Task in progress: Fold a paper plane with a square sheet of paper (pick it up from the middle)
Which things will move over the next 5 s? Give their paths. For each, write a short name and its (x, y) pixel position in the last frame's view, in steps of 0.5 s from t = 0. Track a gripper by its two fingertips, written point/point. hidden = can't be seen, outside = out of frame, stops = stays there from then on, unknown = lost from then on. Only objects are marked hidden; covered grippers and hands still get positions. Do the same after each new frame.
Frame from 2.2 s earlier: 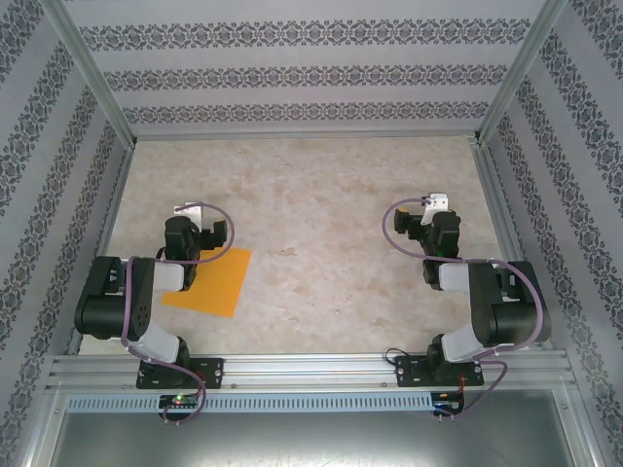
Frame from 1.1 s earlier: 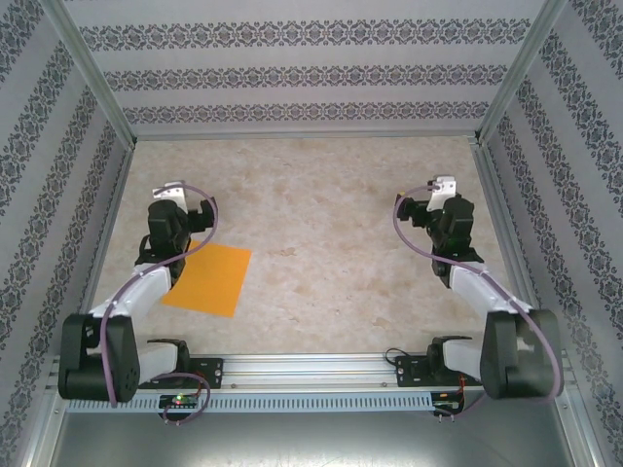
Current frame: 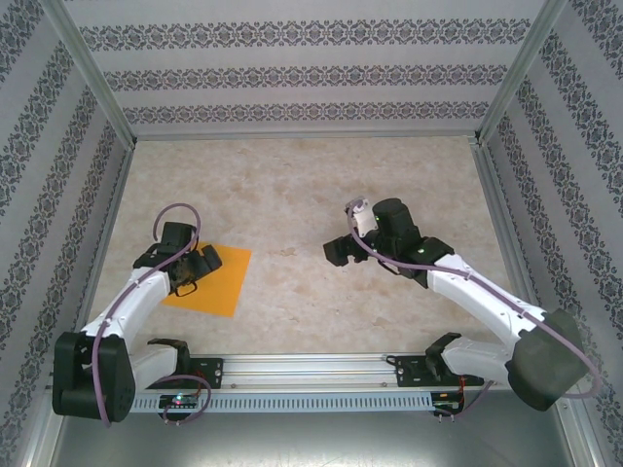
orange paper sheet: (207, 277) (208, 277) (235, 272) (261, 266) (285, 261) (298, 259) stops
robot's left gripper: (181, 278)/(212, 262) (193, 284)/(225, 273) (204, 278)/(237, 269) (237, 270)/(269, 261) (277, 268)/(307, 255) (294, 266)/(322, 250) (280, 253)/(312, 240) (235, 253)/(269, 251) (223, 276)/(255, 272) (219, 278)/(250, 272) (218, 278)/(250, 272)
robot's right gripper: (326, 246)/(353, 231) (313, 248)/(339, 235) (316, 246)/(342, 233) (339, 242)/(367, 234) (355, 246)/(383, 242) (358, 248)/(385, 246) (346, 255)/(373, 250) (321, 260)/(353, 258) (295, 254)/(328, 255) (282, 252)/(314, 254) (281, 255)/(313, 255)

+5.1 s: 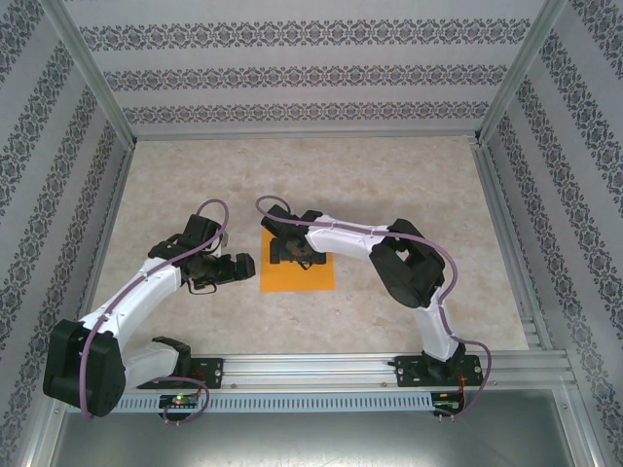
orange paper sheet: (297, 259) (296, 258) (296, 257) (296, 256) (295, 256) (295, 255) (287, 248) (288, 255) (297, 263) (300, 266) (300, 268)
robot's left gripper: (218, 279)/(250, 272) (219, 280)/(250, 273) (219, 280)/(250, 274) (219, 281)/(250, 275) (219, 282)/(251, 275) (220, 283)/(251, 276) (219, 278)/(250, 271) (234, 259)/(260, 248) (266, 262)/(287, 252) (281, 255)/(296, 249) (281, 256)/(294, 250)
robot's right gripper: (282, 256)/(314, 257) (283, 255)/(312, 255) (284, 255)/(311, 253) (283, 255)/(307, 253) (283, 254)/(305, 252) (291, 253)/(301, 252) (284, 241)/(289, 241) (288, 247)/(293, 248) (300, 256)/(306, 257) (305, 261)/(311, 262) (306, 264)/(313, 265)

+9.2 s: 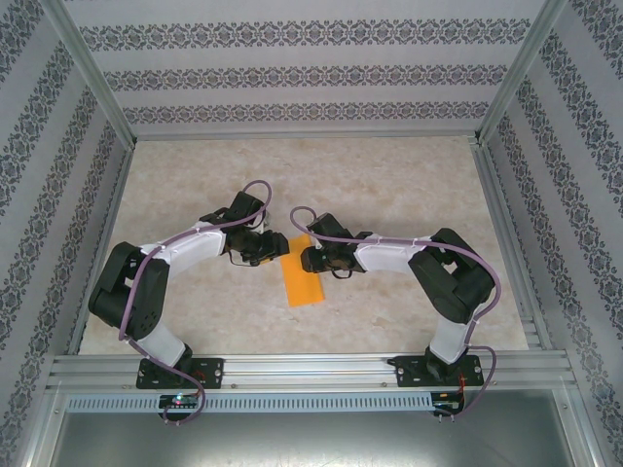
robot's left gripper: (273, 258)/(287, 253) (286, 261)/(293, 259) (287, 273)/(290, 271) (288, 274)/(291, 272) (288, 273)/(292, 272) stops
robot's right gripper: (306, 263)/(316, 261) (306, 263)/(316, 261) (306, 263)/(316, 261) (306, 262)/(316, 261) (311, 259)/(325, 257) (305, 265)/(310, 265) (310, 270)/(314, 270) (308, 262)/(310, 262) (309, 259)/(310, 259) (322, 254)/(322, 254) (314, 248)/(314, 248)

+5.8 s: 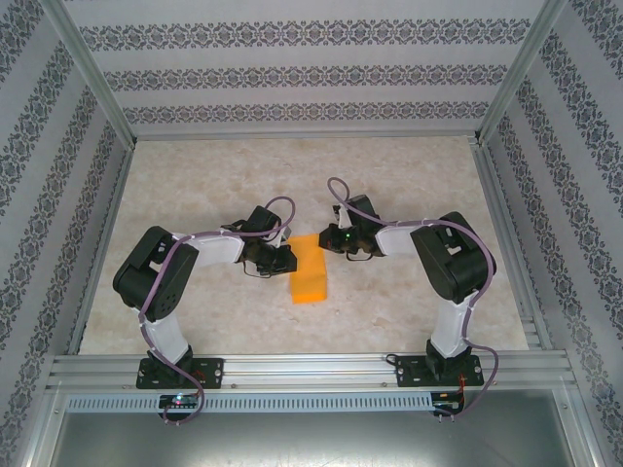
robot's right gripper: (321, 242)/(321, 242) (323, 234)/(323, 234) (312, 239)/(313, 239) (318, 235)/(318, 235) (326, 232)/(326, 232) (313, 255)/(313, 255) (322, 269)/(322, 269) (326, 270)/(326, 270) (312, 276)/(313, 276) (320, 282)/(320, 282) (329, 292)/(329, 292)

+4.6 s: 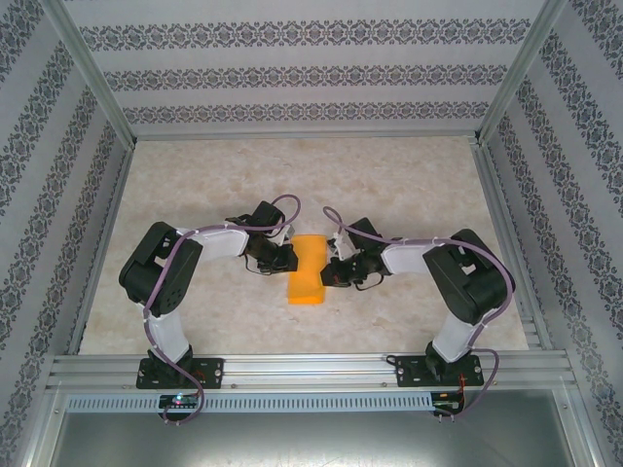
robot's right gripper: (321, 284)/(322, 284) (329, 289)/(329, 289) (307, 284)/(307, 284) (316, 294)/(316, 294) (329, 303)/(329, 303) (316, 295)/(316, 295) (324, 304)/(324, 304) (329, 280)/(335, 281) (319, 264)/(328, 266) (319, 258)/(328, 260) (312, 258)/(321, 260)

